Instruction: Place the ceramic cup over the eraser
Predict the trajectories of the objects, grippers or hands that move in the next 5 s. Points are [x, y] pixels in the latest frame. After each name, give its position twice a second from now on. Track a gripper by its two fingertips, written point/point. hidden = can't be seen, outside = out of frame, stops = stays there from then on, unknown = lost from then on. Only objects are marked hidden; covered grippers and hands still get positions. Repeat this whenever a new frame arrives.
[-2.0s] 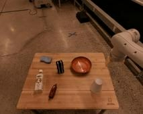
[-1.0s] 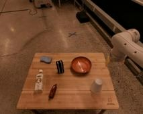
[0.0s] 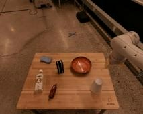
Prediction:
robot's right gripper: [118, 66]/[104, 68] [117, 68]/[103, 70] [114, 73]/[100, 75] [109, 75]/[96, 79] [105, 77]/[93, 81] [102, 78]/[90, 83] [96, 73]/[89, 76] [91, 70]/[85, 73] [98, 72]/[86, 78] [102, 74]/[90, 80] [104, 78]/[92, 83]

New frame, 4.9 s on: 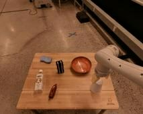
white cup: [97, 86] [97, 86] [97, 86] [96, 86] [96, 86] [95, 86] [94, 86] [93, 86] [92, 84] [88, 77] [83, 69]
robot's right gripper: [104, 77]/[92, 83] [104, 80]/[92, 86] [102, 82]/[90, 87] [101, 83]/[90, 88] [101, 83]/[90, 88] [101, 82]/[89, 88] [100, 82]/[88, 87] [96, 83]/[91, 86] [94, 82]/[91, 83] [90, 72]/[87, 74] [85, 66]/[82, 68]

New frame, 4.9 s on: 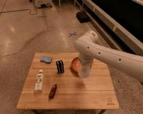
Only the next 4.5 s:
white cup: [84, 70] [78, 66] [71, 63] [65, 60] [59, 60] [59, 60] [58, 60] [58, 62] [59, 63] [59, 65]
robot's right gripper: [86, 67]/[83, 69] [78, 62]/[75, 64] [70, 59]/[68, 61] [64, 56]/[61, 59] [58, 56]/[56, 59] [58, 56]/[56, 58] [58, 57]/[55, 59] [57, 59]/[55, 61] [59, 59]/[54, 64] [60, 59]/[53, 66]

